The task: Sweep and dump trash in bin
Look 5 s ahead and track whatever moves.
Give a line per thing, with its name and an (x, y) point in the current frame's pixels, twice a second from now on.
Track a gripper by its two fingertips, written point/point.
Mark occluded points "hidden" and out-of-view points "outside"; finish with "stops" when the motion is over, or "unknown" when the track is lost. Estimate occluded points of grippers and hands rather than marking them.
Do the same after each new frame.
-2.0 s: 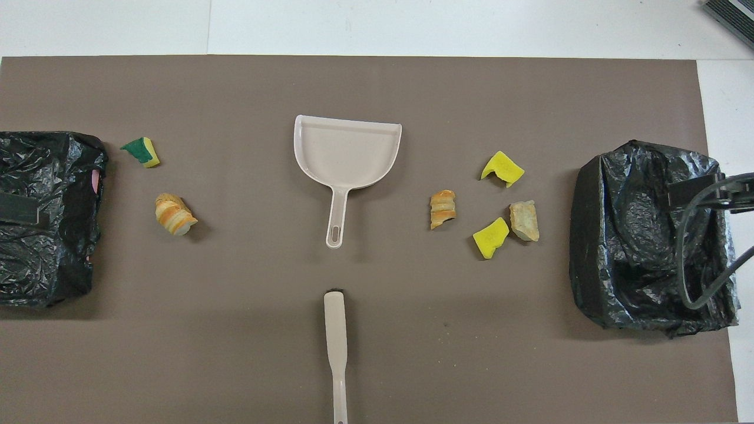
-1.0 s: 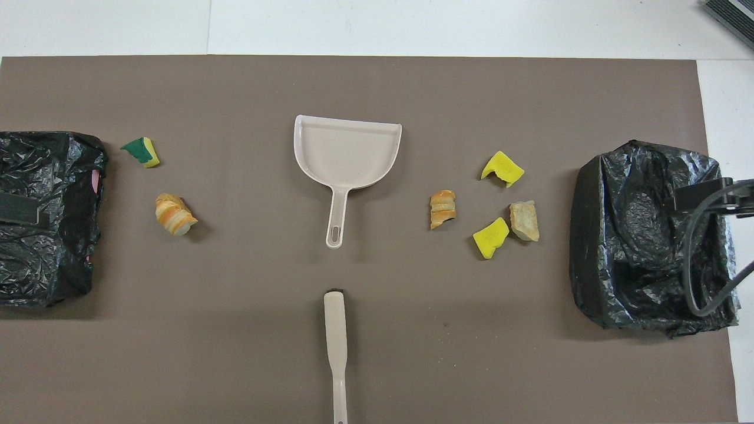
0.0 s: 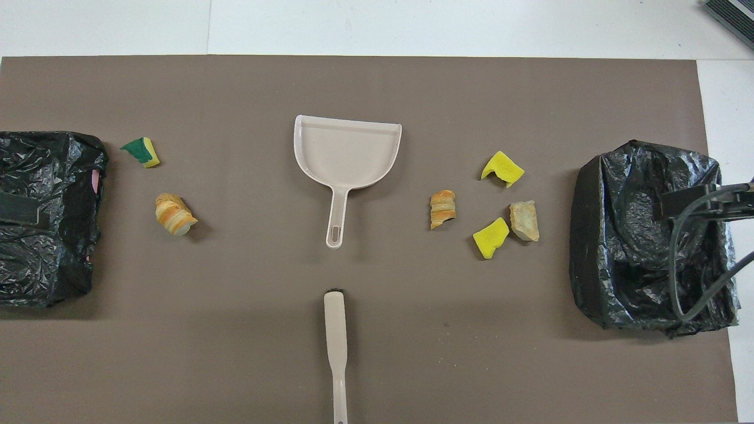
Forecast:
robot's left gripper: (40, 222)/outside (93, 244)/(23, 250) (179, 313)/(112, 312) (251, 323)/(191, 323) (291, 339)/(235, 338) (329, 370)/(278, 366) (341, 395)/(294, 390) (347, 396)/(301, 392) (351, 381)/(305, 379) (297, 275)/(247, 281) (200, 232)/(145, 238)
robot's right gripper: (723, 213)/(658, 212) (718, 207)/(654, 207) (712, 211)/(648, 210) (709, 217)/(646, 217) (642, 202)/(584, 209) (567, 181)/(515, 186) (515, 186)/(467, 187) (511, 190)/(464, 190) (511, 190)/(464, 190) (511, 190)/(464, 190) (485, 197)/(437, 196)

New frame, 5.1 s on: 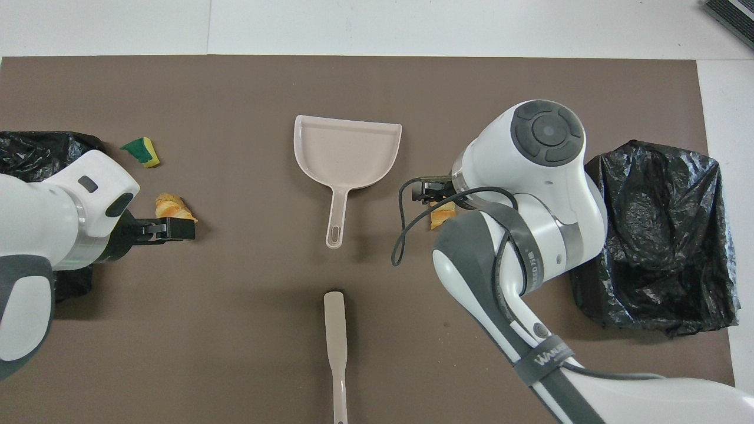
beige hand brush: (337, 362) (337, 362) (337, 362) (337, 362) (337, 362) (336, 362) (323, 359) (276, 343) (195, 300) (119, 248) (123, 231)
robot's left gripper: (190, 232)/(135, 237) (200, 245)/(144, 248) (289, 306)/(237, 308) (348, 373)/(301, 372) (357, 396)/(311, 395) (346, 393)/(322, 393) (336, 393)/(323, 393) (283, 368)/(270, 367) (197, 334)/(182, 335) (115, 275)/(101, 277) (128, 258)/(115, 261)
robot's right gripper: (476, 199)/(428, 198) (455, 203)/(408, 200) (411, 213)/(366, 209) (404, 213)/(359, 208) (404, 213)/(359, 208) (403, 213)/(360, 209) (403, 213)/(359, 209) (384, 205)/(340, 202) (358, 212)/(325, 215) (350, 213)/(328, 217) (353, 208)/(338, 210)

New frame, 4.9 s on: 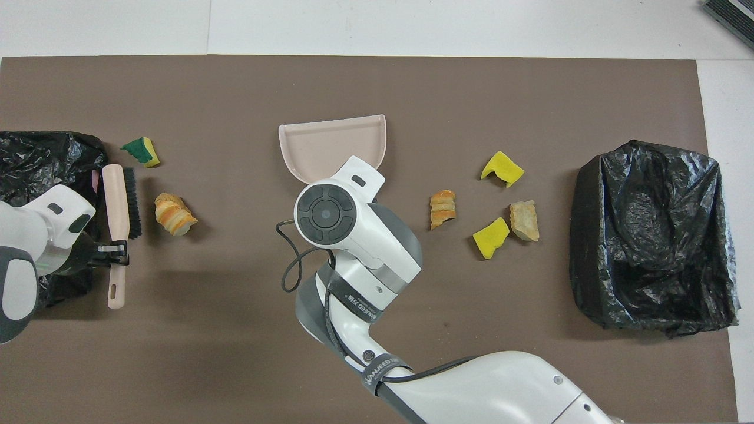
beige dustpan: (336, 165) (366, 164) (372, 184) (372, 211) (373, 227) (372, 232) stops
beige hand brush: (119, 231) (157, 233) (218, 235) (169, 206) (120, 189) (153, 192) (227, 206) (223, 220) (209, 247) (241, 295) (275, 294)
green and yellow sponge piece: (141, 151) (141, 151) (141, 151) (141, 151) (141, 151) (177, 158) (248, 169) (290, 178) (303, 181) stops
striped croissant piece: (176, 214) (185, 215) (246, 263) (259, 280) (259, 280) (259, 280) (259, 280) (259, 280) (262, 279) (269, 275) (294, 261)
golden brown bread nugget: hidden (180, 203) (239, 201) (250, 201) (251, 201) (256, 202) (267, 204) (300, 221) (318, 234) (317, 233) (320, 224)
robot's left gripper: (125, 258)/(112, 261) (163, 259)/(150, 261) (232, 259)/(220, 262) (138, 227)/(125, 231) (114, 214)/(101, 216) (140, 209)/(128, 210) (227, 225)/(215, 226) (254, 248)/(241, 248) (193, 281)/(179, 285) (249, 333)/(237, 338) (299, 307)/(288, 312)
robot's right gripper: (351, 209)/(336, 211) (385, 207)/(370, 211) (421, 208)/(410, 220) (420, 221)/(416, 237) (428, 217)/(428, 233) stops

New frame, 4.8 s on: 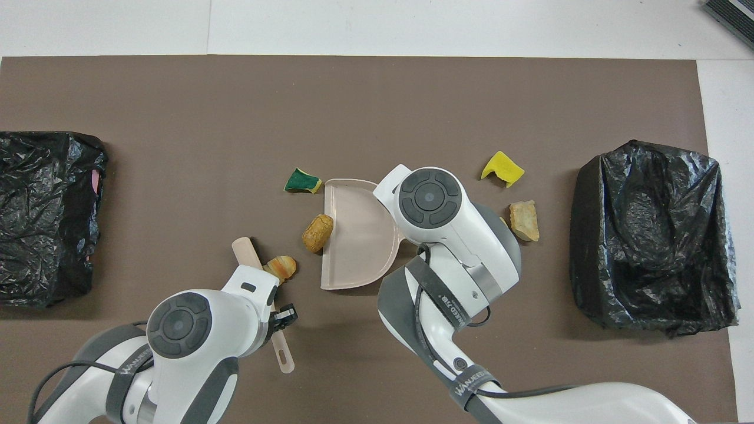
beige hand brush: (265, 302) (290, 284) (294, 261) (248, 225) (255, 209) (287, 240) (290, 249) (259, 234) (249, 237) (302, 292) (302, 314)
green and yellow sponge piece: (303, 181) (303, 181) (303, 181) (303, 181) (308, 184) (328, 194) (341, 205) (301, 187) (283, 187) (309, 185) (317, 184)
striped croissant piece: (279, 270) (314, 247) (341, 231) (341, 231) (341, 231) (346, 235) (357, 241) (361, 237) stops
golden brown bread nugget: (317, 233) (324, 212) (328, 197) (326, 200) (328, 201) (341, 205) (365, 206) (369, 201) stops
robot's left gripper: (281, 321)/(270, 326) (331, 293)/(320, 297) (289, 283)/(277, 283) (239, 240)/(227, 237) (251, 235)/(240, 231) (284, 269)/(273, 264) (282, 275)/(270, 270) (239, 252)/(225, 249) (250, 265)/(237, 263) (308, 323)/(296, 321) (305, 360)/(292, 356)

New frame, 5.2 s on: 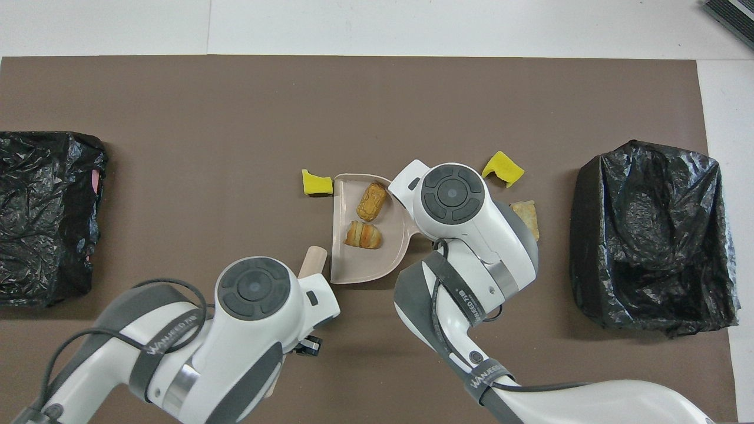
beige dustpan: (379, 228) (375, 227) (376, 229) (380, 234) (384, 231) (392, 221) (442, 204) (556, 199) (669, 194) (710, 219) (722, 235)
beige hand brush: (295, 317) (261, 238) (275, 225) (301, 245) (292, 254) (276, 282) (308, 309) (318, 320) (328, 331) stops
green and yellow sponge piece: (317, 184) (310, 183) (319, 191) (341, 210) (345, 211) (352, 202) (399, 187) (509, 181) (619, 174) (652, 199) (639, 227)
striped croissant piece: (363, 236) (358, 234) (360, 237) (365, 243) (371, 241) (379, 233) (426, 217) (536, 212) (646, 207) (683, 229) (671, 248)
golden brown bread nugget: (371, 200) (365, 199) (368, 202) (373, 208) (379, 206) (386, 196) (435, 176) (547, 171) (659, 165) (683, 186) (638, 207)
robot's left gripper: (292, 346)/(279, 342) (258, 263)/(246, 260) (273, 249)/(262, 246) (303, 273)/(292, 269) (286, 266)/(274, 262) (269, 302)/(255, 301) (318, 338)/(305, 339) (330, 362)/(318, 362) (333, 356)/(321, 357) (337, 356)/(322, 357) (329, 316)/(284, 326)
robot's right gripper: (437, 217)/(437, 232) (430, 213)/(431, 228) (431, 214)/(432, 229) (437, 220)/(438, 235) (440, 220)/(441, 235) (446, 212)/(448, 228) (511, 182)/(513, 199) (624, 161)/(627, 179) outside outside outside

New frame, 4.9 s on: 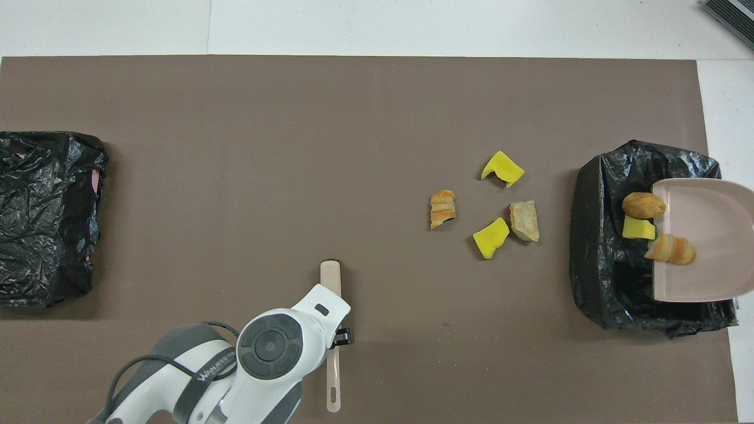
beige dustpan: (719, 239) (733, 225) (740, 196) (711, 170) (655, 157) (581, 142) (483, 141) (404, 131) (359, 136) (344, 161) (344, 162)
striped croissant piece: (670, 250) (673, 242) (662, 231) (662, 230) (662, 229) hidden (662, 228) stops
golden brown bread nugget: (643, 205) (622, 214) stops
robot's left gripper: (337, 335)/(296, 342) (294, 268)/(250, 281) (221, 257)/(176, 264) (156, 247)/(107, 250) (87, 229)/(25, 233) (62, 224)/outside (62, 225)/outside (62, 226)/outside (62, 226)/outside (60, 240)/outside (57, 229)/outside
robot's right gripper: outside outside outside outside (749, 189)/(735, 206) (647, 196)/(629, 206) (507, 203)/(489, 208) (431, 188)/(414, 192) (377, 194)/(361, 196) (360, 207)/(337, 209) (402, 176)/(353, 179)

